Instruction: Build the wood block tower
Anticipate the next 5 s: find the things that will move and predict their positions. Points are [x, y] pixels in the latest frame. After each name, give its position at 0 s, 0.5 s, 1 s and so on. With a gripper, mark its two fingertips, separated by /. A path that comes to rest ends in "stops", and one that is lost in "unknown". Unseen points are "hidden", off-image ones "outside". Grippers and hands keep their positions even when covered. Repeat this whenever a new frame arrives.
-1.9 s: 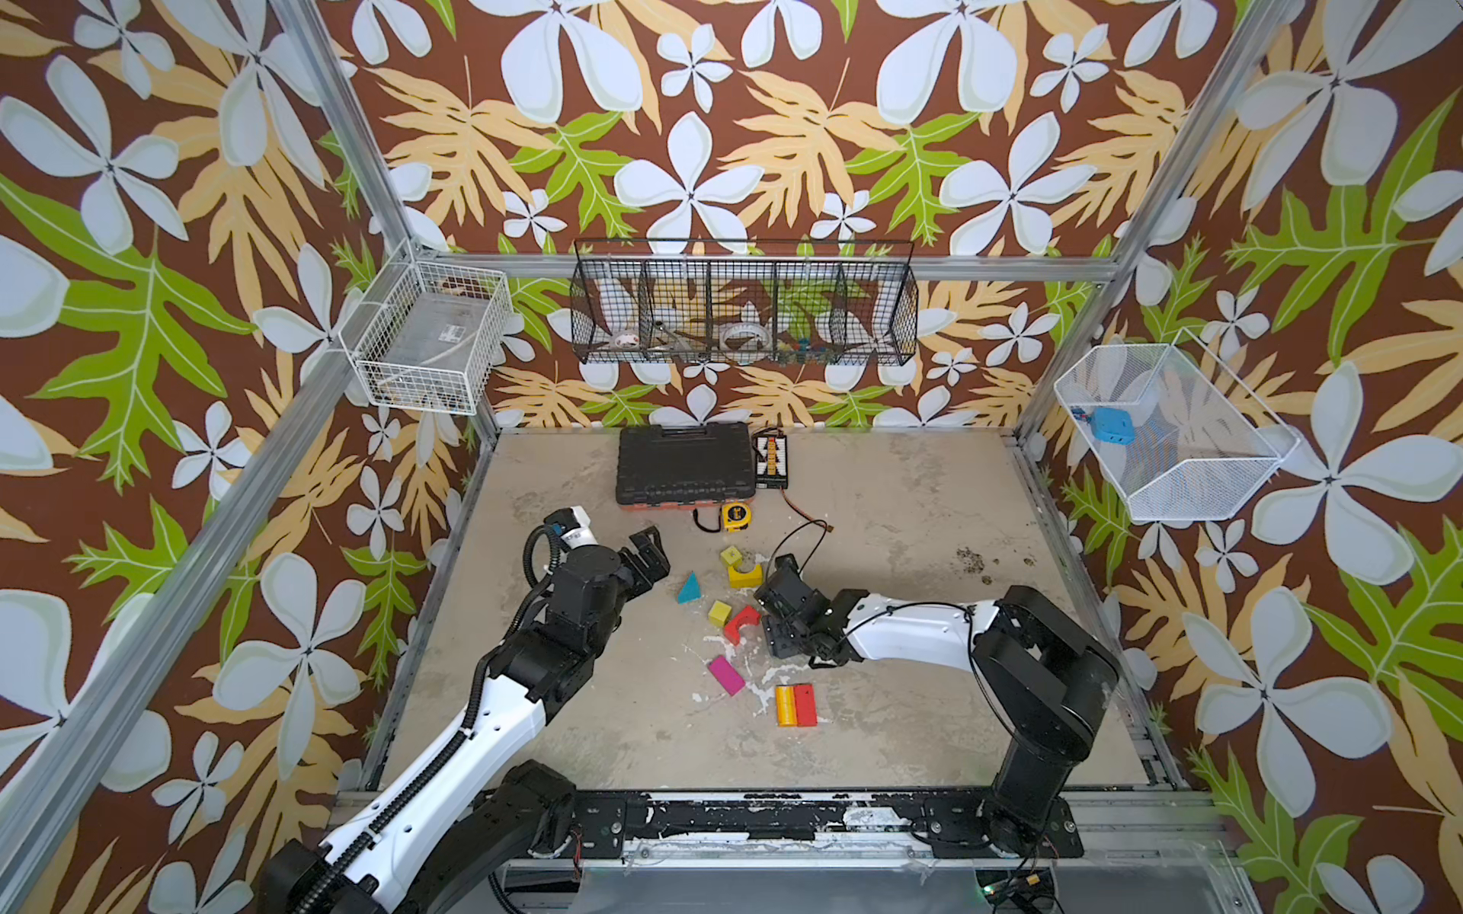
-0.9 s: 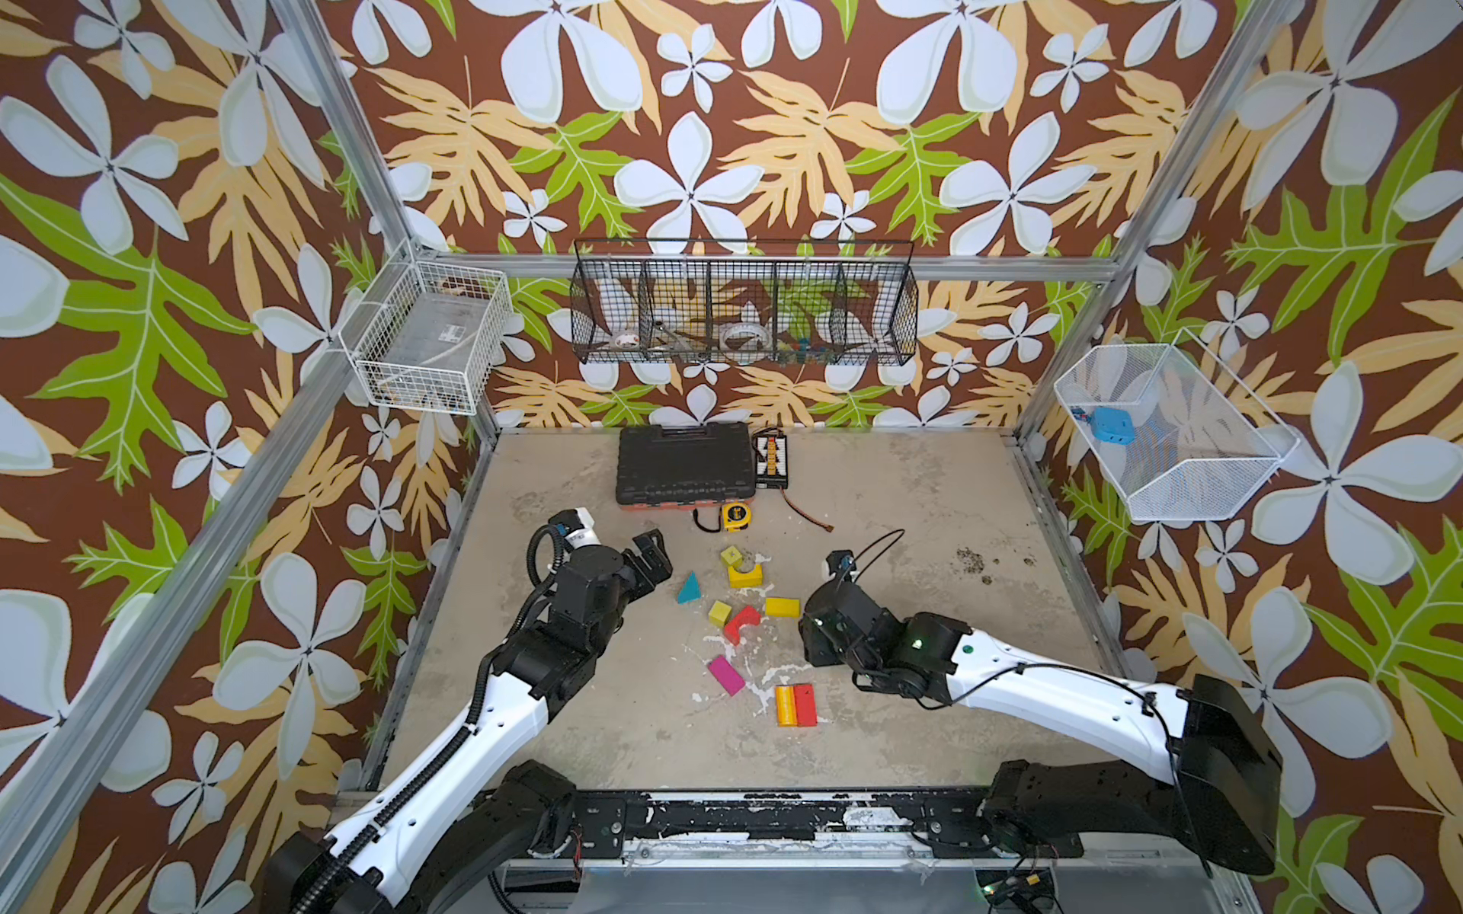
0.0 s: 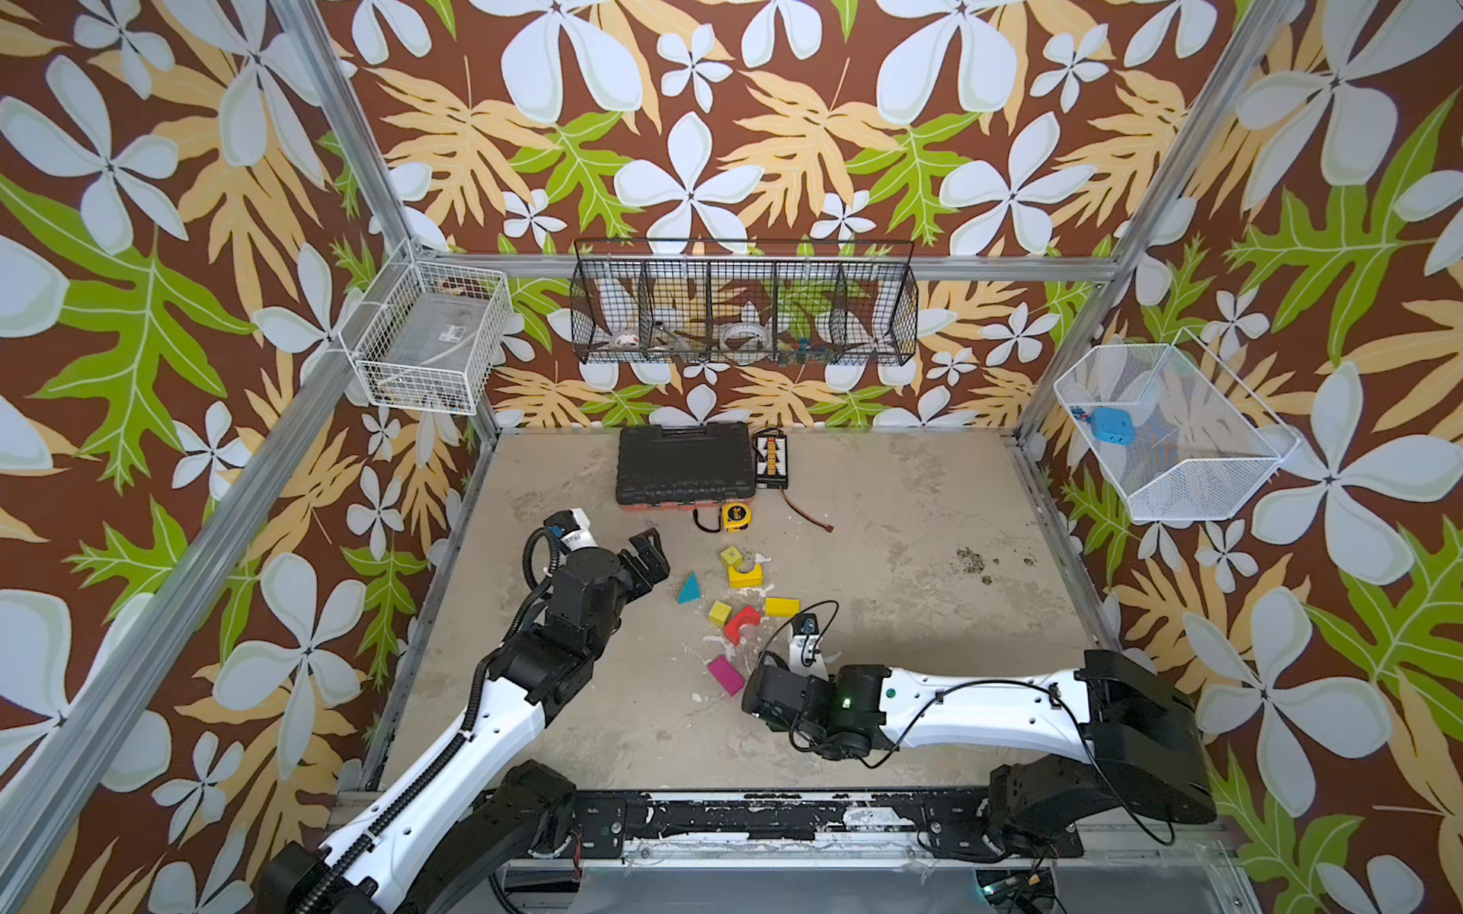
robot's right gripper: [771, 691]/[805, 691] [776, 691]/[811, 688] [777, 690]/[810, 687] [778, 689]/[812, 686] [777, 688]/[811, 685] [777, 690]/[810, 686] [774, 693]/[808, 690] [770, 698]/[811, 694] [776, 693]/[822, 689] [824, 727]/[853, 720] [809, 734]/[831, 726]

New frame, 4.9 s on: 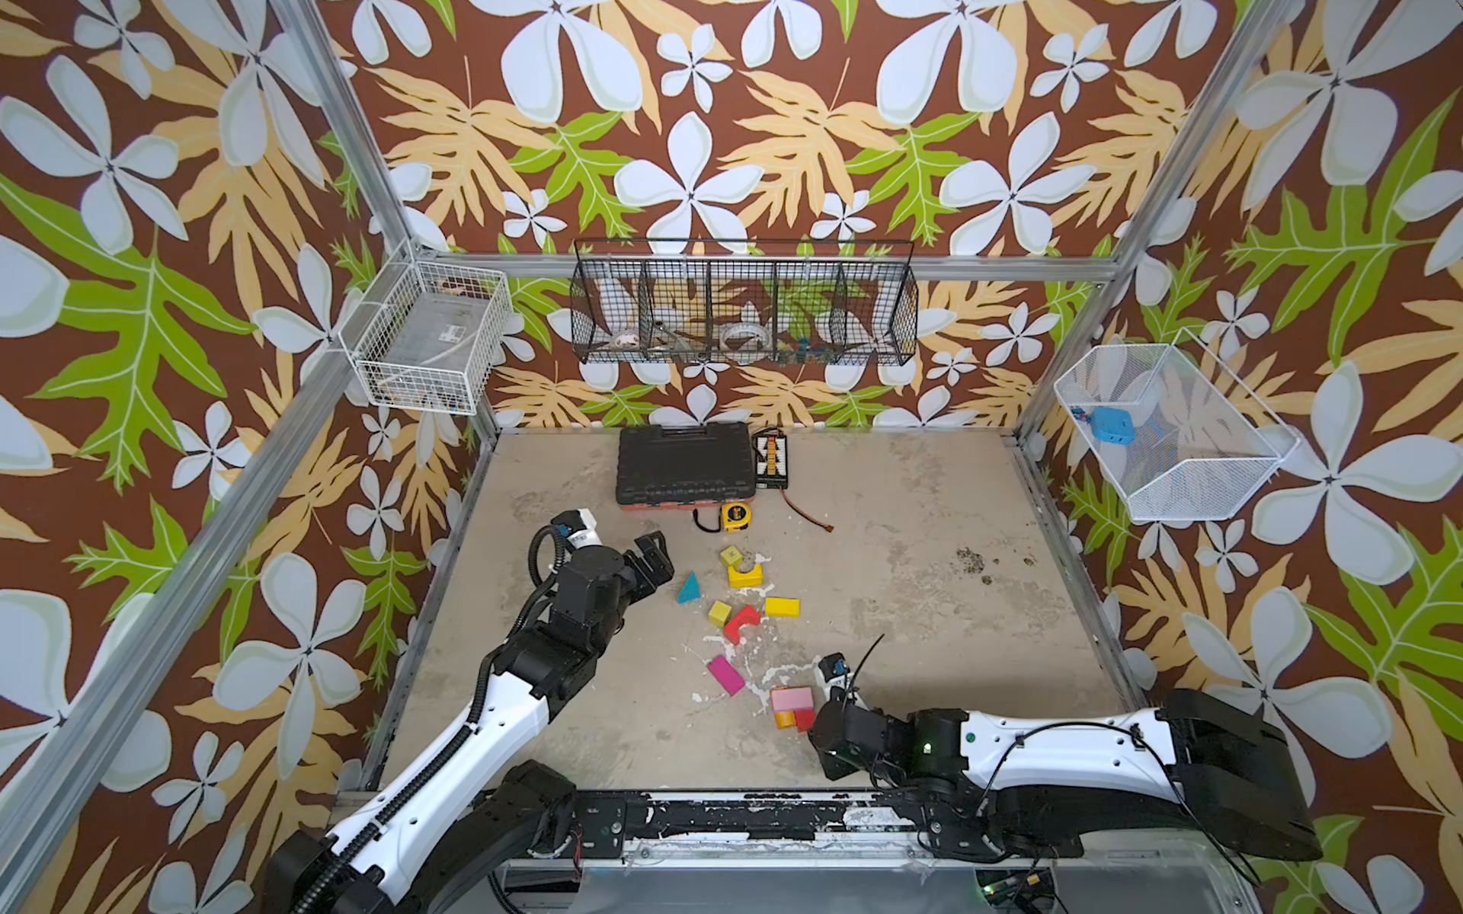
robot's left gripper: [610, 563]/[660, 536] [610, 563]/[660, 536] [611, 563]/[661, 536] [611, 563]/[661, 536] [611, 563]/[661, 536] [610, 562]/[660, 535] [614, 563]/[663, 537] [615, 562]/[664, 535] [613, 561]/[662, 533] [614, 561]/[663, 533] [676, 562]/[724, 553]
robot's right gripper: [810, 736]/[831, 728] [813, 738]/[832, 731] [811, 733]/[828, 727] [807, 731]/[823, 725] [807, 729]/[831, 720] [785, 628]/[835, 622] [759, 597]/[809, 592] [760, 610]/[801, 603] [761, 609]/[796, 603] [763, 607]/[793, 602] [774, 605]/[804, 600]

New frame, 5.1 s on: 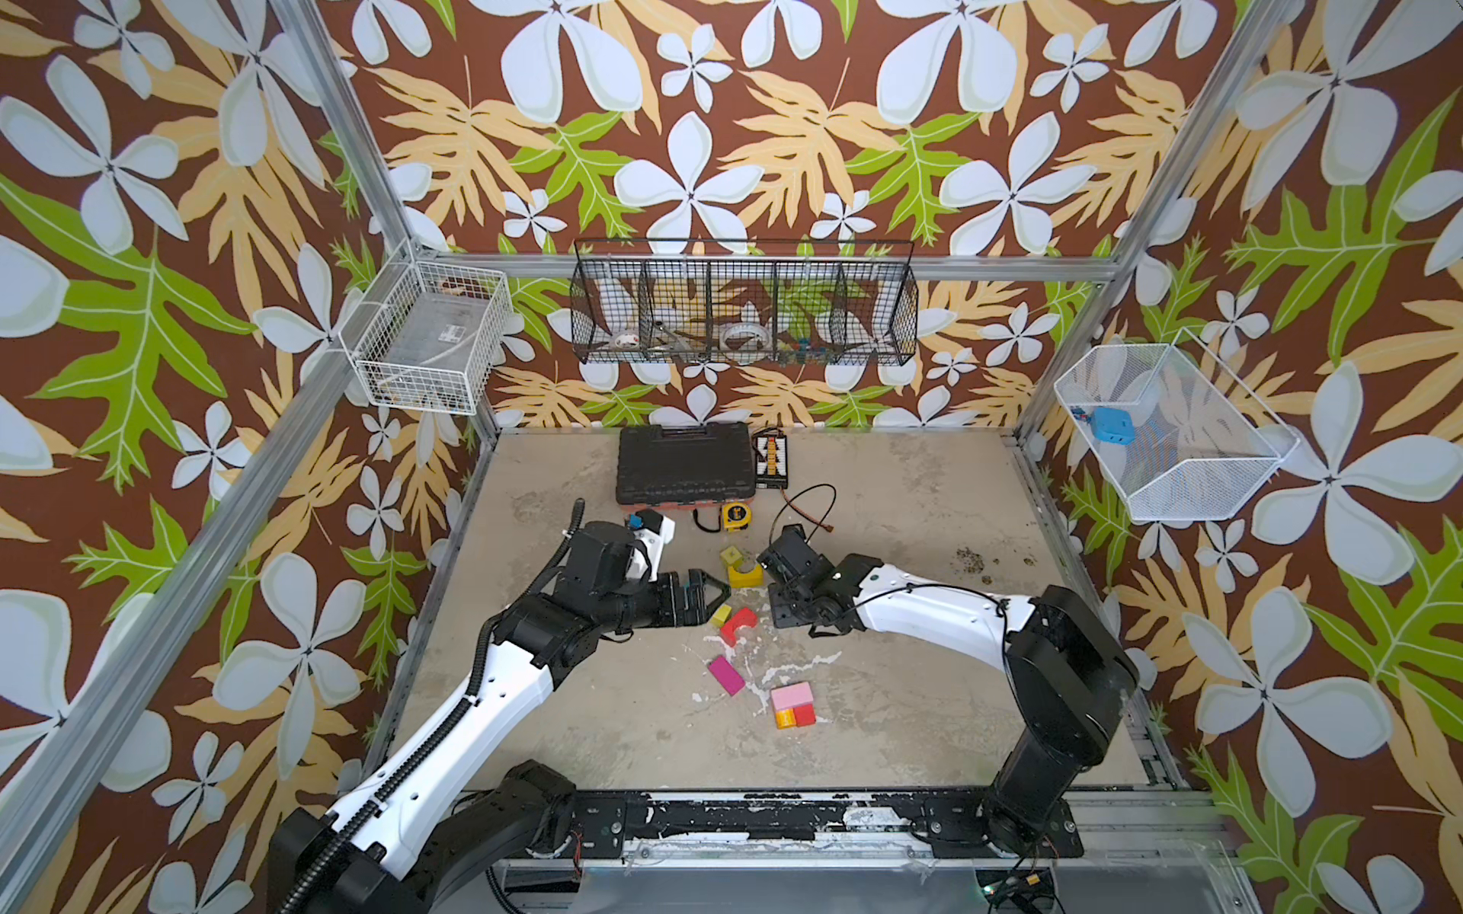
robot's left gripper: [682, 594]/[729, 589] [687, 636]/[731, 636] [671, 632]/[719, 630] stops
robot's right gripper: [777, 605]/[807, 600] [801, 638]/[832, 633] [799, 734]/[831, 722] [794, 745]/[826, 735] [785, 734]/[816, 724] [781, 725]/[813, 715] [779, 721]/[810, 711] [777, 720]/[813, 709] [774, 719]/[814, 707] [790, 727]/[830, 714] [794, 744]/[827, 731]

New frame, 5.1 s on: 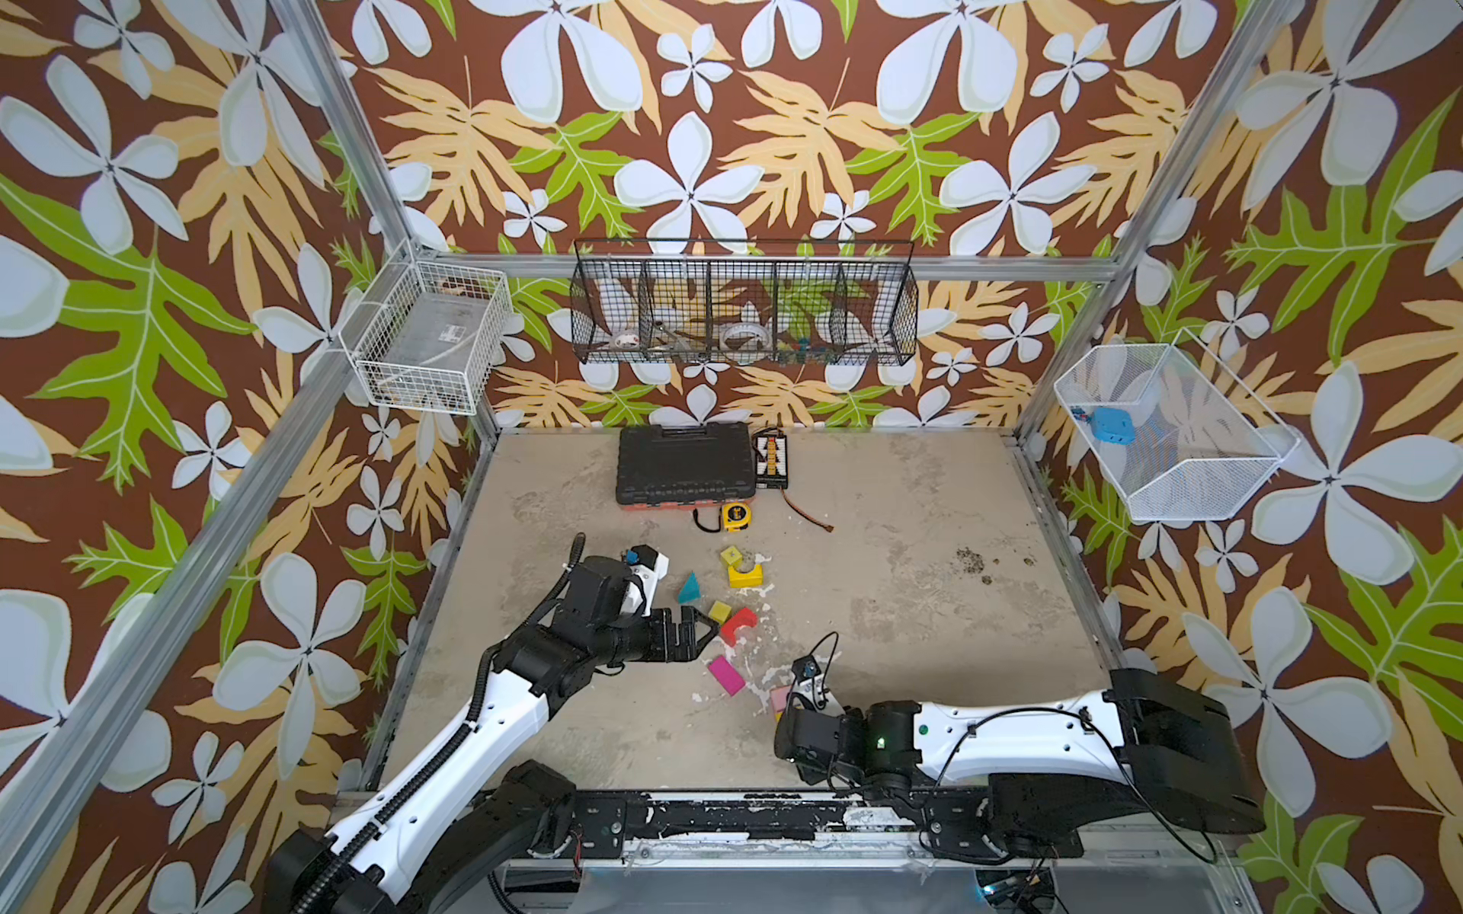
robot's right gripper: [793, 743]/[826, 730] [797, 736]/[828, 724] [798, 733]/[829, 722] [794, 733]/[828, 721] [795, 732]/[829, 720] [796, 731]/[829, 719] [785, 724]/[827, 709] [738, 713]/[782, 694] [737, 685]/[784, 664] [758, 623]/[786, 615] [737, 625]/[762, 614]

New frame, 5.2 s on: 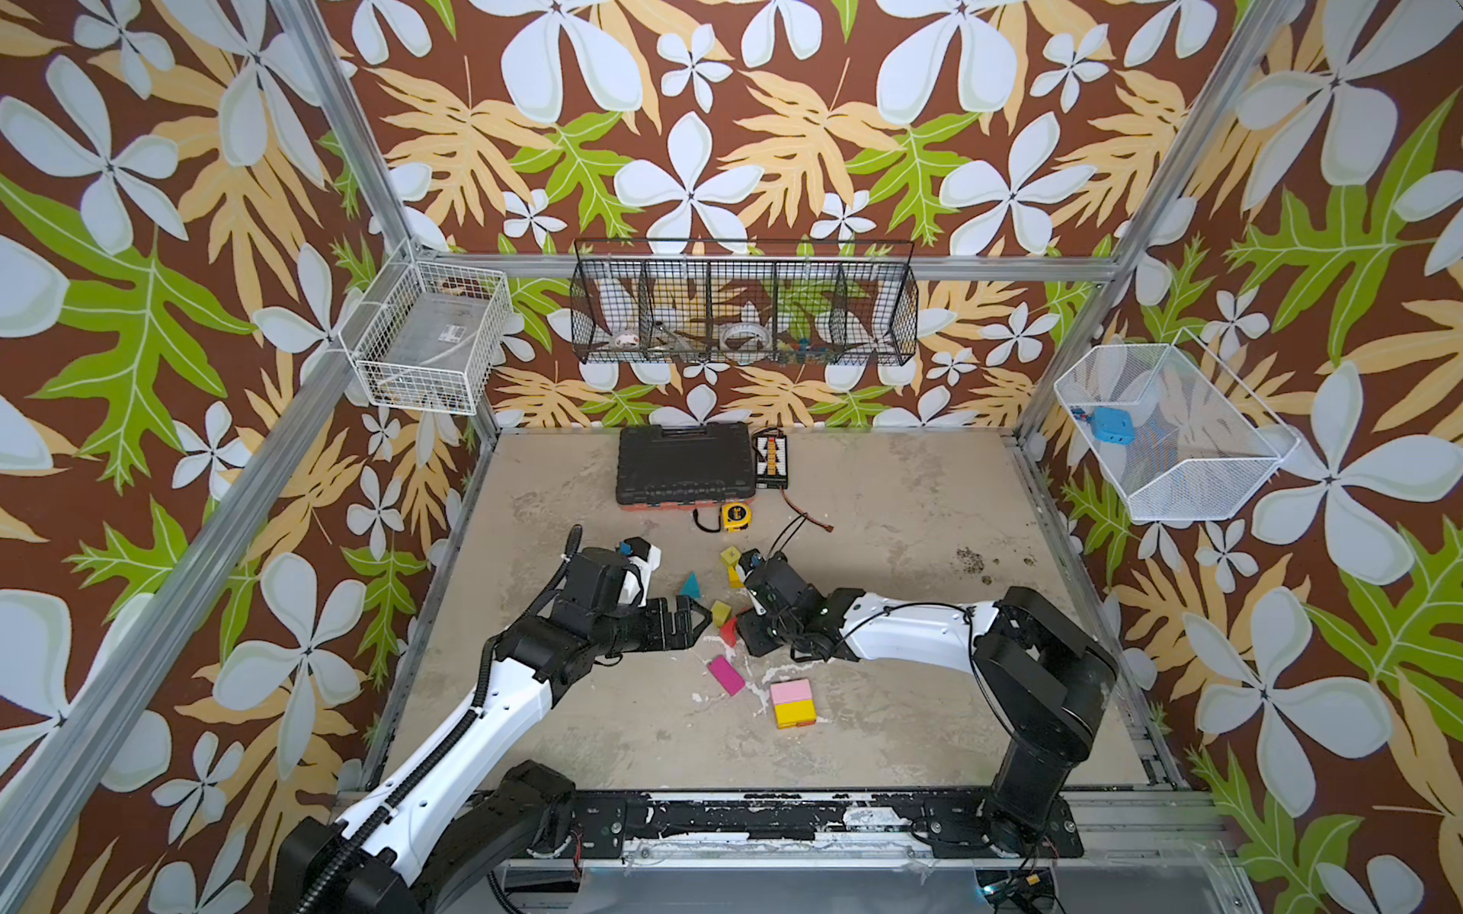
red arch block: [741, 624] [741, 624] [741, 624] [741, 624] [741, 624] [741, 624] hidden hidden hidden [765, 588] [772, 592]
robot's left gripper: [662, 622]/[711, 617] [653, 572]/[703, 575] [693, 602]/[734, 602] [715, 612]/[742, 614] [724, 615]/[744, 618] [728, 622]/[747, 625] [728, 620]/[747, 622] [733, 615]/[742, 617] [741, 587]/[750, 589] [760, 585]/[767, 589] [768, 592]/[774, 596]
robot's right gripper: [737, 629]/[761, 618] [751, 618]/[778, 608] [802, 575]/[834, 570] [871, 568]/[905, 572] [907, 571]/[944, 580] [906, 570]/[942, 579] [905, 570]/[941, 579] [904, 570]/[940, 579] [920, 571]/[954, 582] [929, 573]/[961, 587] [935, 575]/[967, 591]

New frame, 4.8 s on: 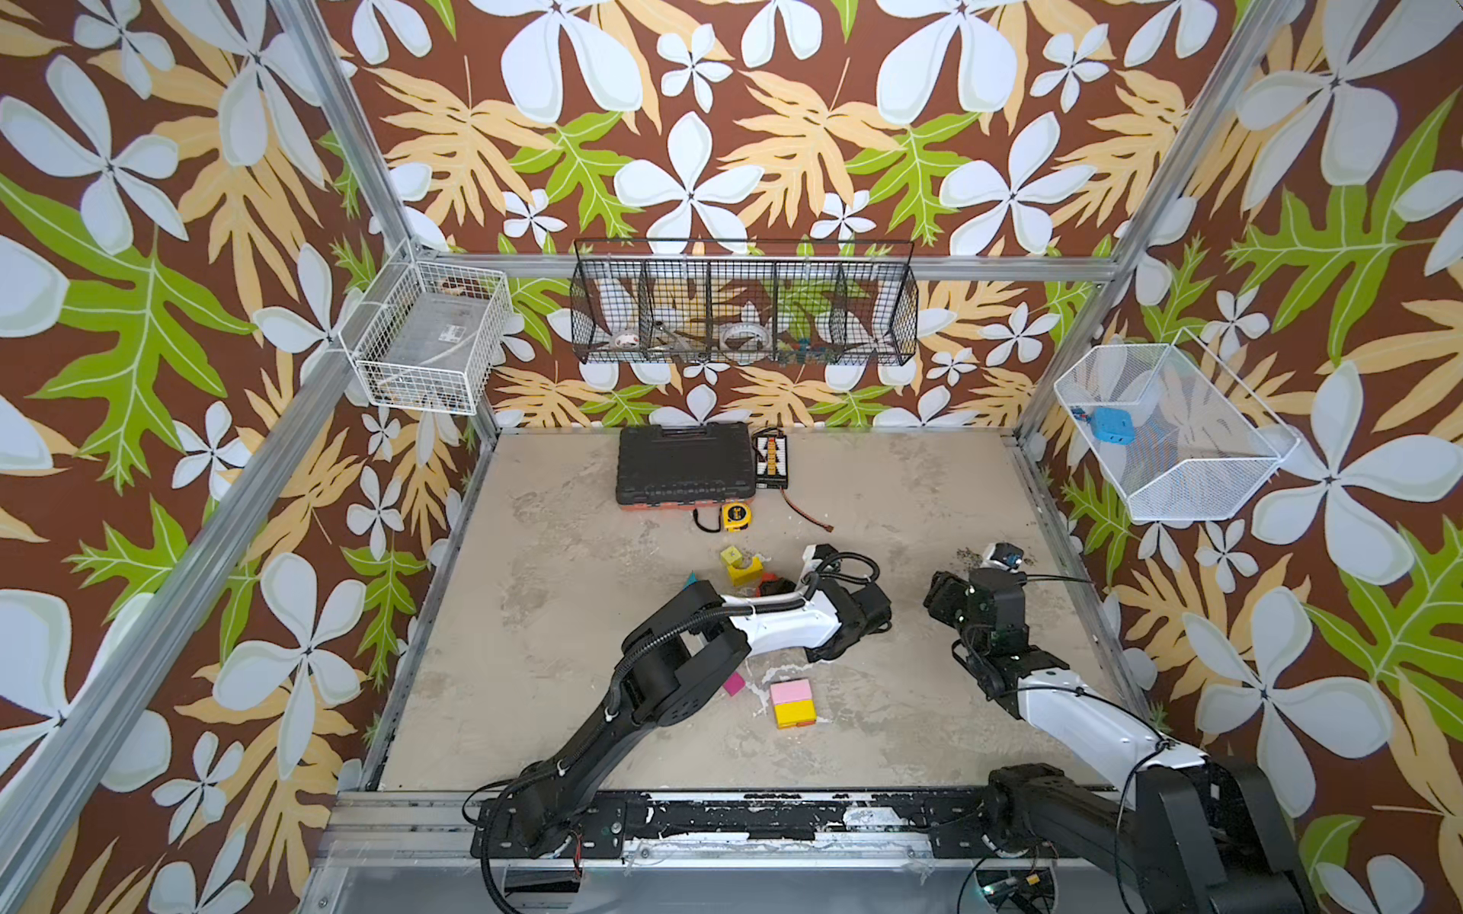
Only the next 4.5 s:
robot's left gripper: [764, 588]/[770, 592] [775, 595]/[780, 600] [760, 601]/[765, 606] [756, 605]/[770, 618] [773, 608]/[800, 627] [733, 621]/[764, 633] [747, 620]/[778, 631] [744, 610]/[776, 622] [756, 610]/[778, 619] [763, 610]/[780, 616]

